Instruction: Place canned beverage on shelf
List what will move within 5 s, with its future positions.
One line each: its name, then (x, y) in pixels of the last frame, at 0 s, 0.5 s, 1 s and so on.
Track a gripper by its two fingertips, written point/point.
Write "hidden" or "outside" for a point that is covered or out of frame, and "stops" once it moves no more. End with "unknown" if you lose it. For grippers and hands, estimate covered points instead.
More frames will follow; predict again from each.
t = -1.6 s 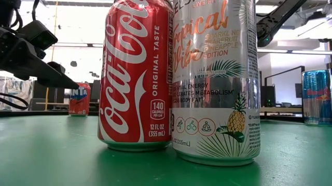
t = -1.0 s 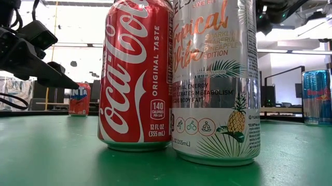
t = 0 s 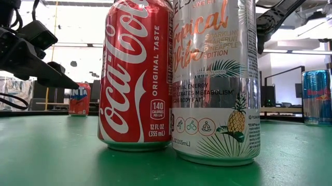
robot's left gripper: (79, 85)/(62, 79) (79, 85)/(62, 79) (79, 85)/(62, 79) (79, 86)/(62, 79) (79, 85)/(62, 79) (79, 86)/(62, 79) (79, 85)/(62, 79) (79, 85)/(62, 79) (79, 85)/(62, 79) (82, 81)/(69, 68) (86, 74)/(84, 53)
robot's right gripper: (197, 89)/(198, 89) (194, 84)/(194, 84) (199, 88)/(199, 88) (196, 84)/(196, 84) (192, 81)/(192, 81) (191, 78)/(191, 78) (191, 77)/(191, 77) (192, 77)/(192, 77) (206, 58)/(206, 58) (232, 15)/(231, 16) (249, 16)/(248, 17)

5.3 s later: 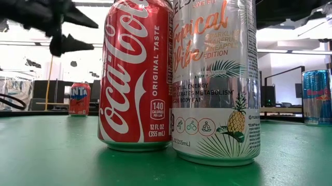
robot's left gripper: (95, 45)/(100, 28) (84, 50)/(100, 48) (127, 66)/(140, 61) (155, 76)/(164, 74) (160, 81)/(167, 82) (156, 68)/(162, 64) (149, 7)/outside outside (181, 26)/outside (164, 54)/(138, 24) (171, 80)/(148, 61)
robot's right gripper: (245, 18)/(244, 18) (248, 31)/(247, 31) (242, 39)/(241, 40) (242, 50)/(241, 50) (238, 54)/(237, 54) (233, 64)/(233, 64) (228, 41)/(228, 41) (247, 12)/(246, 12) (255, 17)/(254, 18) (261, 12)/(260, 13) (262, 12)/(261, 13)

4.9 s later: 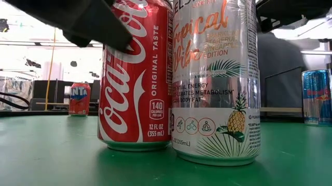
red Coca-Cola can: (136, 74) (146, 59) (155, 44) (174, 53) hidden hidden hidden hidden hidden hidden hidden
robot's left gripper: (169, 79)/(143, 58) (170, 79)/(150, 64) (165, 52)/(158, 37) (186, 63)/(193, 57) (210, 83)/(221, 80) (212, 92)/(225, 91) (210, 91)/(226, 91) (197, 47)/(211, 42) (123, 23)/(129, 21) (97, 41)/(93, 24) (91, 55)/(88, 43)
robot's right gripper: (262, 12)/(261, 13) (262, 12)/(261, 13) (262, 12)/(260, 13) (261, 12)/(259, 13) (263, 25)/(262, 26) (269, 30)/(268, 31) (269, 30)/(268, 31) (261, 32)/(260, 33) (229, 8)/(228, 9) (219, 17)/(219, 18) (217, 36)/(217, 37)

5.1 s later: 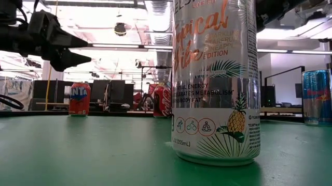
robot's right gripper: (216, 39)/(216, 40) (215, 41)/(216, 43) (213, 36)/(213, 37) (220, 43)/(222, 49) (215, 60)/(219, 64) (214, 61)/(218, 65) (211, 68)/(216, 72) (211, 77)/(215, 79) (211, 83)/(217, 85) stops

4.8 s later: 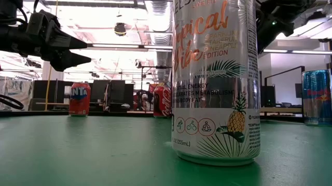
robot's right gripper: (210, 83)/(216, 84) (210, 82)/(215, 83) (208, 64)/(214, 66) (210, 70)/(216, 72) (210, 71)/(217, 72) (208, 75)/(215, 76) (209, 76)/(216, 76) (206, 77)/(213, 77) (207, 78)/(215, 78) (206, 68)/(214, 69) (218, 50)/(221, 56)

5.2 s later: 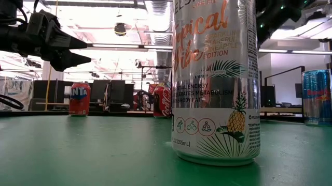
robot's left gripper: (91, 58)/(88, 47) (91, 58)/(88, 47) (91, 58)/(88, 47) (91, 58)/(88, 47) (91, 58)/(88, 47) (91, 58)/(88, 47) (91, 58)/(88, 47) (90, 62)/(89, 41) (85, 17)/outside (64, 6)/outside outside
robot's right gripper: (223, 65)/(225, 67) (223, 84)/(223, 84) (219, 84)/(219, 84) (215, 82)/(215, 82) (213, 79)/(213, 79) (220, 70)/(220, 71) (237, 25)/(236, 26) outside outside outside (267, 3)/(266, 4)

